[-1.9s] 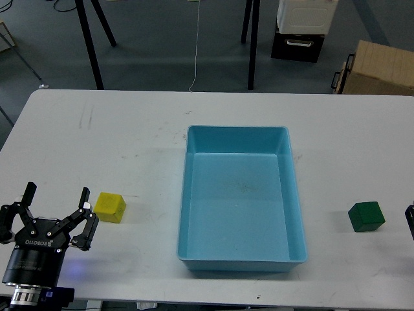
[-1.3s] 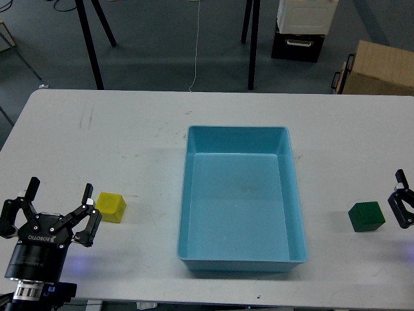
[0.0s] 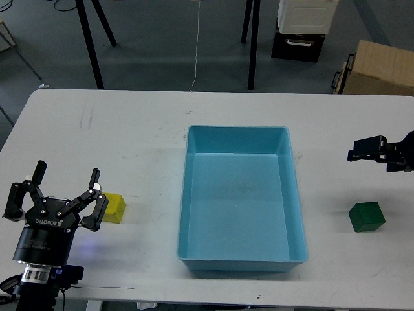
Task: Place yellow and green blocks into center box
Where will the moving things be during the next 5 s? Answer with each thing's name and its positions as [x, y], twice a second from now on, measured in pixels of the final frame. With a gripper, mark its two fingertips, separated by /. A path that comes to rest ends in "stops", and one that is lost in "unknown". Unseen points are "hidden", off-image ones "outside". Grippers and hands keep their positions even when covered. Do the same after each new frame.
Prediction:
green block: [367, 216] [367, 216] [361, 217] [319, 169] [248, 178] [216, 202] [213, 205] stops
robot's left gripper: [49, 163]/[98, 171] [51, 165]/[100, 173] [52, 166]/[100, 174] [52, 167]/[100, 175] [52, 166]/[100, 174] [52, 168]/[100, 175] [52, 165]/[101, 173] [52, 160]/[101, 169] [40, 147]/[90, 155] outside/[46, 138] outside
robot's right gripper: [361, 170]/[399, 174] [349, 207]/[386, 206] [354, 216]/[354, 216] [319, 146]/[319, 146] [219, 189]/[229, 185] [207, 193]/[240, 181] outside/[259, 37] outside/[385, 24] outside outside/[404, 155] outside/[398, 164]

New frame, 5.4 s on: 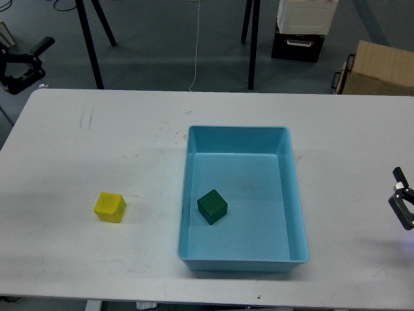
yellow block: [110, 207] [110, 207] [110, 207] [110, 207] [110, 207] [111, 206] [117, 197] [175, 177] [230, 182] [240, 211] [252, 229]
robot's left gripper: outside/[63, 39] [170, 39]/[147, 74] [157, 148]/[118, 141] [132, 195]/[96, 191] [123, 200]/[87, 196] [126, 213]/[103, 209] [125, 206]/[124, 206] [187, 131]/[186, 131] [242, 192]/[237, 189] [245, 207]/[220, 193] [257, 167]/[226, 158]
robot's right gripper: outside/[400, 169] outside/[400, 175] outside/[405, 183] outside/[405, 188] outside/[405, 193] outside/[407, 197] outside/[407, 201] outside/[404, 203] outside/[405, 209] outside/[406, 213] outside/[407, 212]

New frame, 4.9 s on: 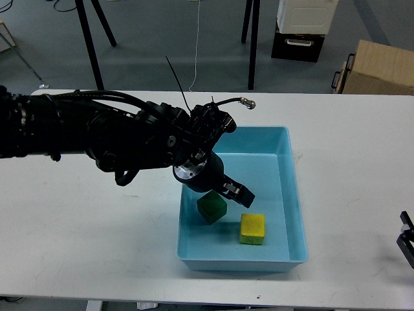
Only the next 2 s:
robot's left gripper: [248, 187]/[220, 175] [268, 10]/[245, 45] outside/[45, 8] outside/[27, 130] [31, 204]/[80, 208]
robot's right gripper: outside/[407, 212] outside/[404, 208] outside/[399, 192] outside/[380, 185] outside/[393, 200]

